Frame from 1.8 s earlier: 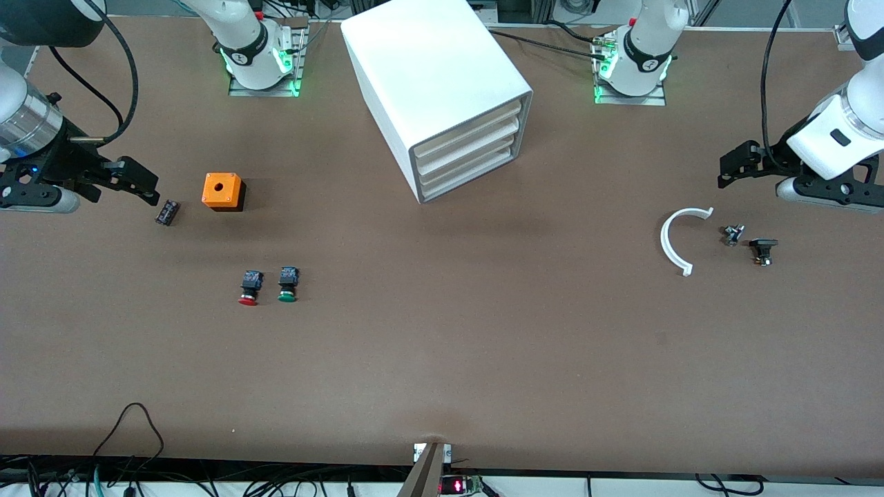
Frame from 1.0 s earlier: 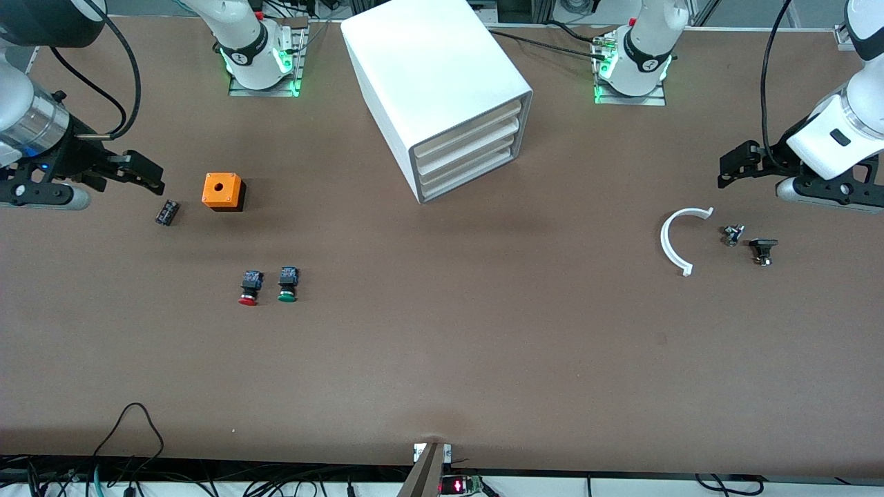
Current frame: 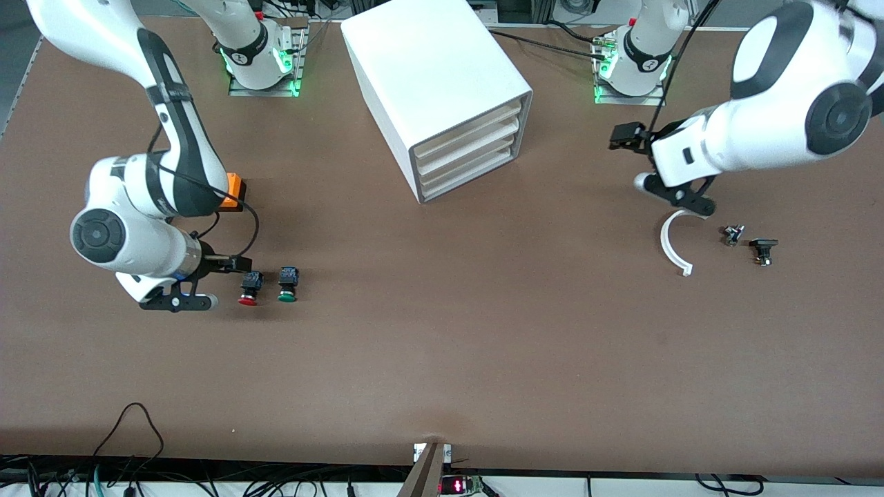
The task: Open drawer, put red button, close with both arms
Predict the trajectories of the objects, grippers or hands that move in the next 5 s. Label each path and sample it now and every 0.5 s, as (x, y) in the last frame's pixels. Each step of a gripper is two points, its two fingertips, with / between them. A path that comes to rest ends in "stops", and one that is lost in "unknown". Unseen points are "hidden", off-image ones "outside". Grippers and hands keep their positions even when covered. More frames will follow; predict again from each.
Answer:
red push button: (250, 287) (250, 287) (250, 287) (250, 287) (245, 291) (271, 289) (290, 282) (321, 271) (370, 245) (422, 215) (460, 204)
white drawer: (450, 113) (450, 113) (450, 113) (450, 113) (450, 113) (450, 113) (451, 115) (464, 136) (475, 153) (484, 168) (486, 173)
robot's left gripper: (613, 145)/(653, 163) (538, 173)/(567, 191) (510, 160)/(526, 180) (490, 151)/(498, 164) (489, 139)/(493, 151) (488, 131)/(492, 142) (487, 132)/(488, 135) (500, 150)/(501, 153) (526, 186)/(527, 188) (530, 191)/(531, 197) (562, 183)/(568, 202)
robot's right gripper: (204, 268)/(244, 269) (226, 281)/(262, 283) (233, 282)/(264, 283) (242, 282)/(257, 283) (236, 285)/(252, 286) (265, 279)/(281, 284) (290, 271)/(305, 279) (317, 258)/(332, 269) (377, 232)/(390, 245) (428, 200)/(440, 214) (465, 186)/(475, 200)

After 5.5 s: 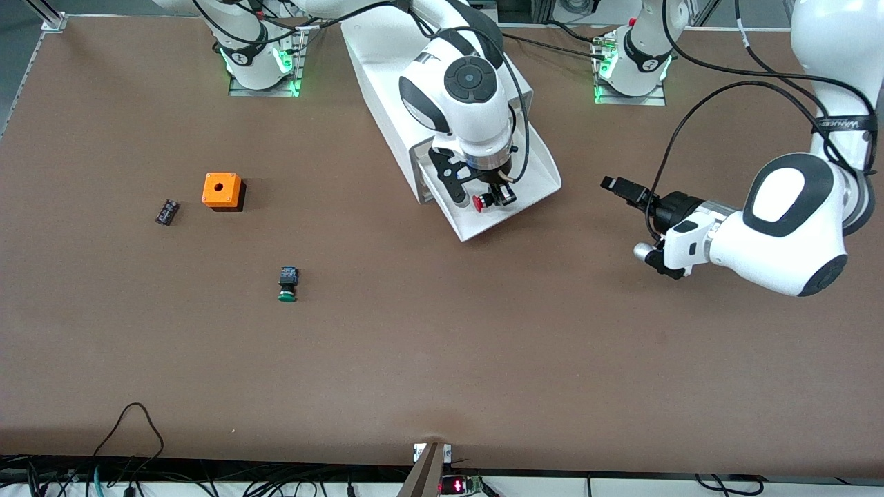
red push button: (492, 199) (497, 200) (501, 203) (501, 203) (501, 203) (501, 203) (501, 203) (501, 202) (486, 187) (475, 166) (466, 151)
white drawer: (486, 173) (486, 173) (486, 173) (486, 173) (486, 173) (486, 173) (486, 173) (486, 172) (472, 157) (462, 136) (454, 121)
robot's left gripper: (603, 181)/(627, 198) (635, 185)/(678, 201) (660, 197)/(710, 212) (652, 218)/(702, 227) (600, 248)/(642, 246) (552, 251)/(589, 244) (516, 232)/(548, 221) (508, 223)/(539, 211) (492, 209)/(523, 196) (477, 190)/(511, 178) (465, 172)/(500, 160)
robot's right gripper: (494, 187)/(502, 201) (503, 188)/(509, 202) (498, 183)/(513, 215) (447, 216)/(471, 249) (353, 237)/(393, 258) (259, 253)/(305, 265) (191, 238)/(239, 247) (130, 213)/(178, 219) (109, 198)/(160, 204) (96, 182)/(150, 188) (98, 179)/(151, 185)

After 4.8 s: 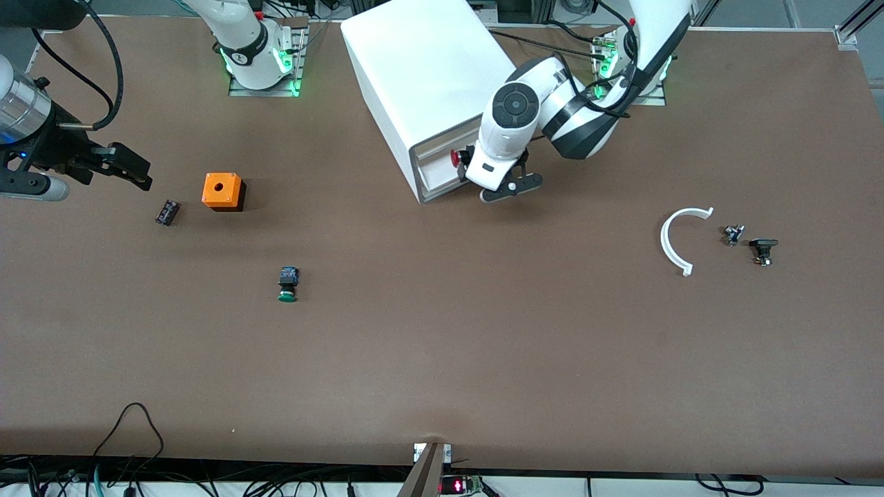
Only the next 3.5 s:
robot's left gripper: (471, 179)/(506, 168) (462, 166)/(497, 155) (461, 161)/(496, 150) (484, 172)/(523, 161) (549, 187)/(596, 182) (657, 210)/(709, 215) (712, 198)/(767, 206) (713, 181)/(769, 189)

